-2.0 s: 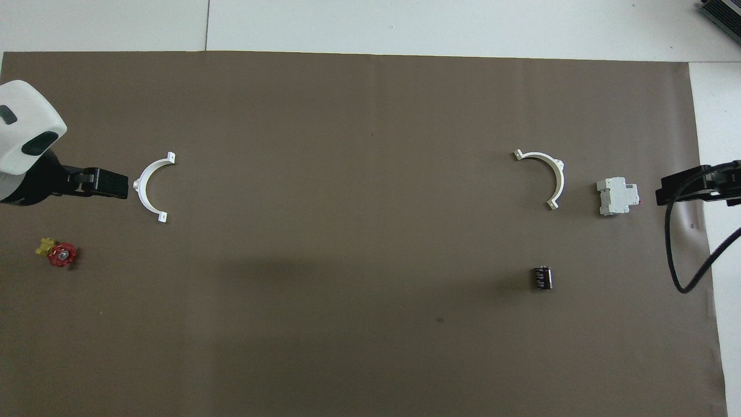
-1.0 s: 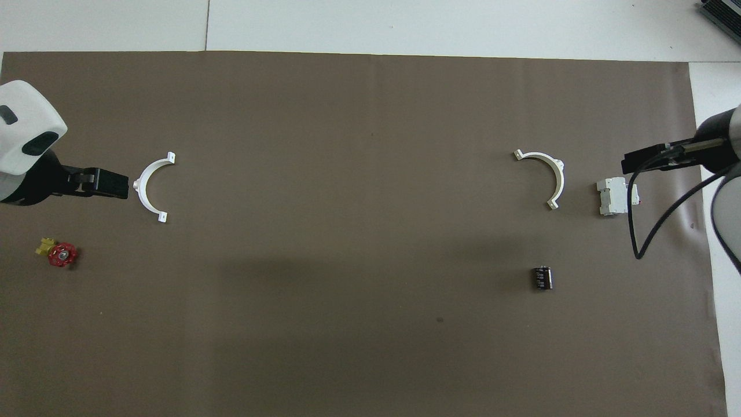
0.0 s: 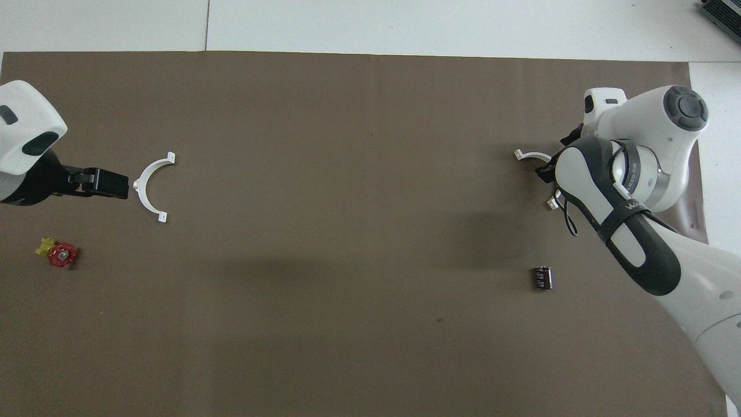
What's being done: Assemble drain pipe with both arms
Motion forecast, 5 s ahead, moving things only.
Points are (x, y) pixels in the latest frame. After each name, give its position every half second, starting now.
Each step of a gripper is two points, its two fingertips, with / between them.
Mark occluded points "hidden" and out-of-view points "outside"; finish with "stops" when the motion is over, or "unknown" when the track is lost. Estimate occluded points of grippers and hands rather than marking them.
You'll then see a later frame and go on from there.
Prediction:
white half-ring pipe clamp: (543, 177) (543, 177) (538, 177) (512, 169) (426, 181) (371, 204) (357, 216) stops
robot's right gripper: (564, 142)/(540, 170) (563, 148)/(542, 173) (553, 156)/(548, 162) (531, 153)/(524, 157) (443, 175)/(434, 177) (386, 199)/(378, 201) (371, 209)/(363, 212) (372, 210)/(364, 212) (379, 209)/(371, 212) (378, 207)/(370, 210) (389, 203)/(360, 212)

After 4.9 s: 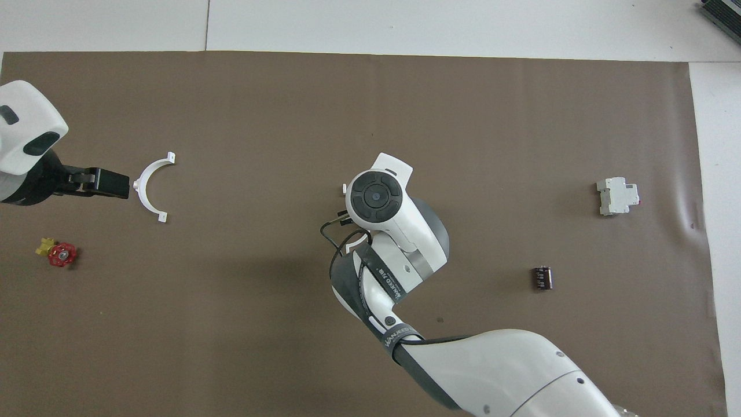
robot's left gripper: (121, 189)/(59, 187) (127, 187)/(68, 186) (143, 186)/(94, 188) (160, 186)/(118, 198) (152, 195)/(111, 212) (147, 193)/(108, 213) (160, 191)/(124, 212) (155, 191)/(119, 213) (158, 193)/(123, 215) (155, 196)/(130, 212) (148, 206)/(145, 207)
robot's right gripper: (388, 204)/(362, 213) (437, 175)/(393, 181) (560, 158)/(508, 151) (649, 185)/(593, 178) (712, 201)/(654, 197) outside/(683, 209) outside/(681, 198) (735, 194)/(669, 195) stops

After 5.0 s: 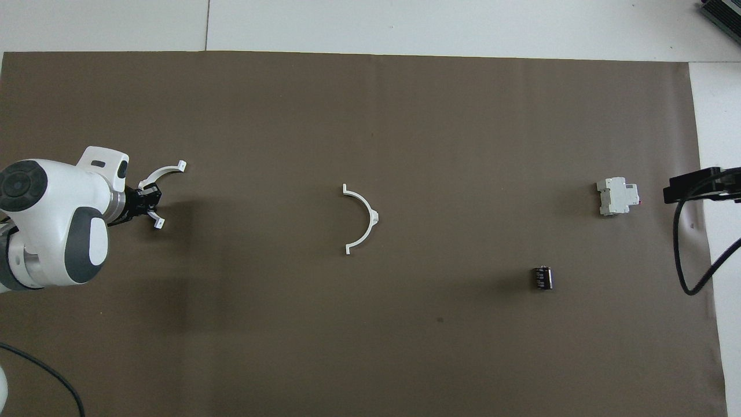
white half-ring pipe clamp: (160, 192) (196, 155) (267, 174) (307, 202) (317, 213) (321, 220) (325, 223) (324, 222) (323, 218) stops
robot's left gripper: (148, 206)/(146, 207) (194, 172)/(192, 175) (288, 184)/(286, 187) (309, 220)/(307, 223) (318, 232)/(316, 234) (322, 237)/(320, 239) (327, 240)/(325, 243) (326, 239)/(324, 241) (325, 235)/(323, 238) stops

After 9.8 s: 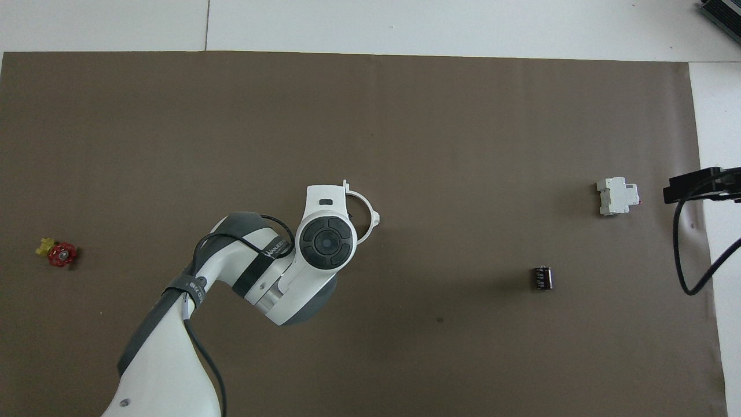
robot's left gripper: (324, 230)/(322, 232) (324, 231)/(322, 233) (324, 231)/(322, 233) (323, 232)/(321, 234) (323, 232)/(320, 235) (330, 228)/(305, 253) (332, 227)/(304, 255) (312, 209)/(281, 241) (226, 203)/(176, 231) (110, 209)/(47, 221) (90, 217)/(30, 220)

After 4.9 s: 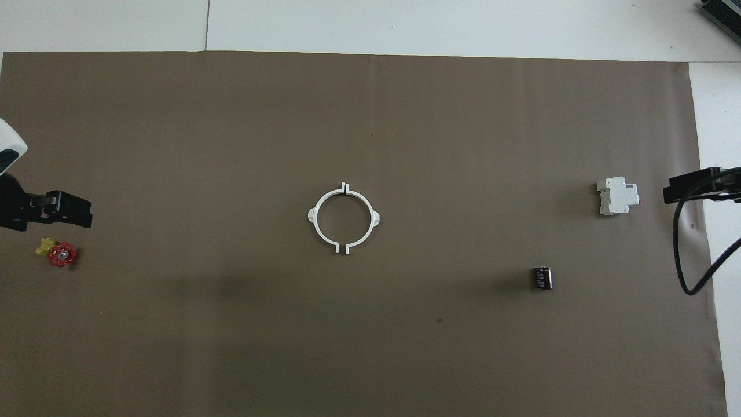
robot's left gripper: (85, 219)/(24, 222) (94, 215)/(34, 217) (99, 213)/(39, 213) (103, 213)/(44, 213) (102, 212)/(43, 212) (100, 209)/(40, 209) (139, 211)/(79, 205) (135, 209)/(75, 204) (114, 206)/(49, 201) stops

